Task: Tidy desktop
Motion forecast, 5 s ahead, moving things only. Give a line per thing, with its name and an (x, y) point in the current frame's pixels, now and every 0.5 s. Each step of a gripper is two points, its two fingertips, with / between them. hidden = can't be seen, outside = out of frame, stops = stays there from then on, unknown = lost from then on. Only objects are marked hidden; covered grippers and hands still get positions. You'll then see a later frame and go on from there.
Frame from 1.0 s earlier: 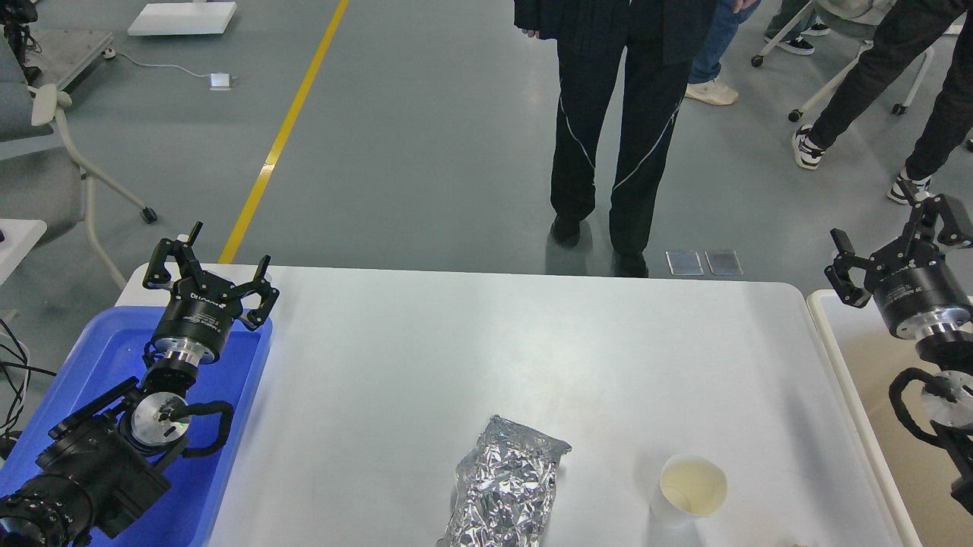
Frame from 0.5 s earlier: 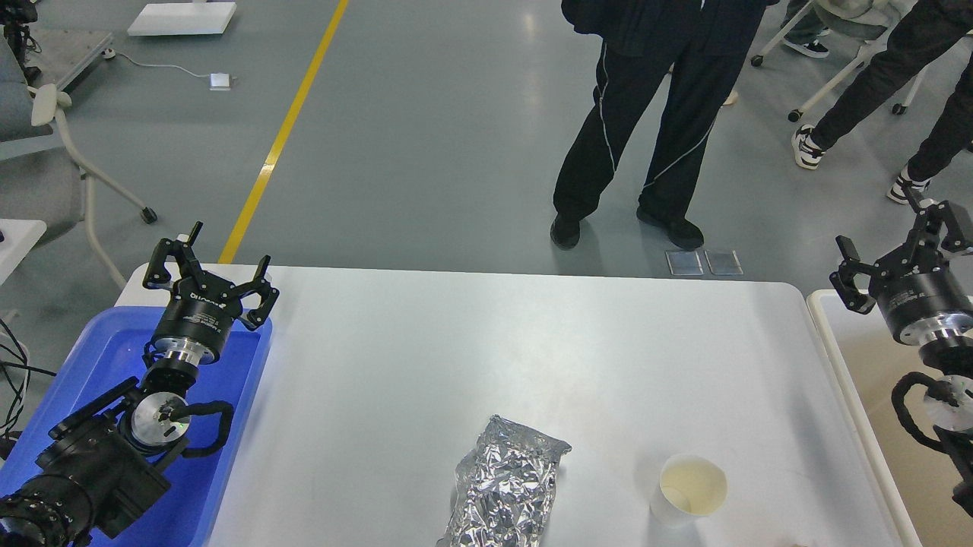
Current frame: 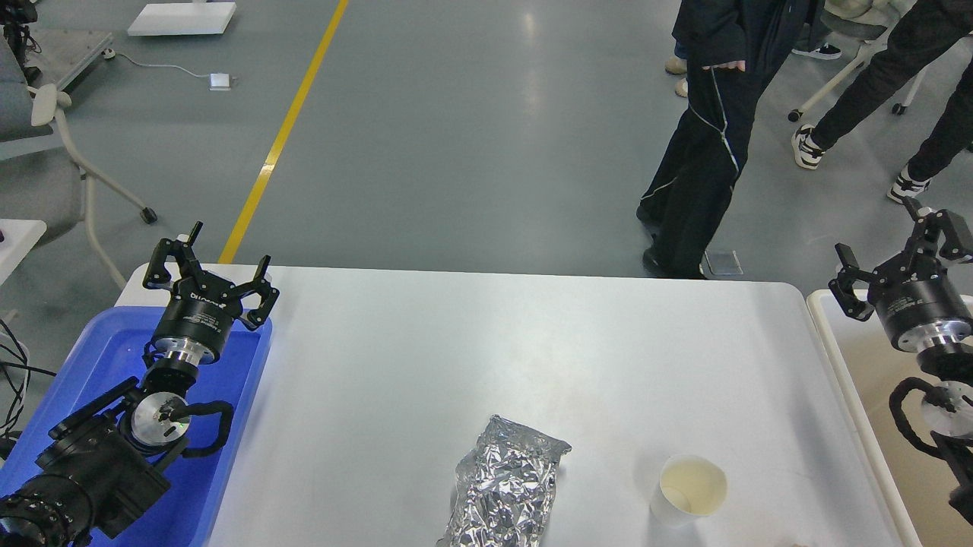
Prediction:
white paper cup: (687, 492) (687, 492) (687, 492) (687, 492) (687, 492) (687, 492) (687, 492) (687, 492) (687, 492) (687, 492) (676, 474)
robot's right gripper: (923, 198)/(857, 239) (948, 192)/(880, 234) outside/(937, 208) (908, 230)/(936, 269) (878, 366)/(927, 369) (816, 406)/(851, 385) (723, 428)/(752, 401) (676, 453)/(707, 428) (672, 464)/(703, 441) (679, 460)/(688, 454) (683, 459)/(683, 459)

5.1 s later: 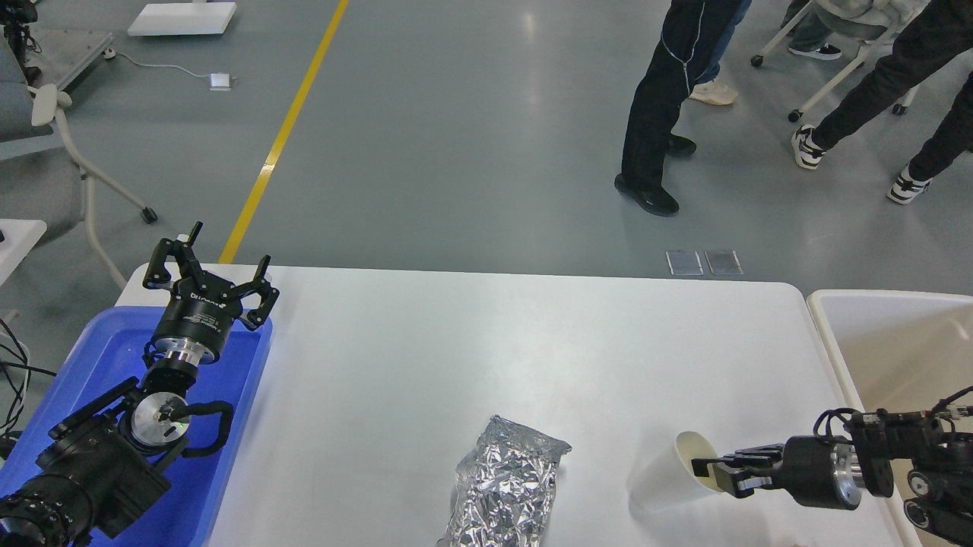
white paper cup: (675, 471) (684, 432) (755, 277) (865, 178) (949, 216) hidden hidden (962, 442) hidden hidden hidden
robot's right gripper: (683, 457)/(683, 457) (696, 396)/(696, 396) (764, 219)/(764, 219) (866, 147)/(866, 147) outside outside outside outside outside outside outside/(901, 157)

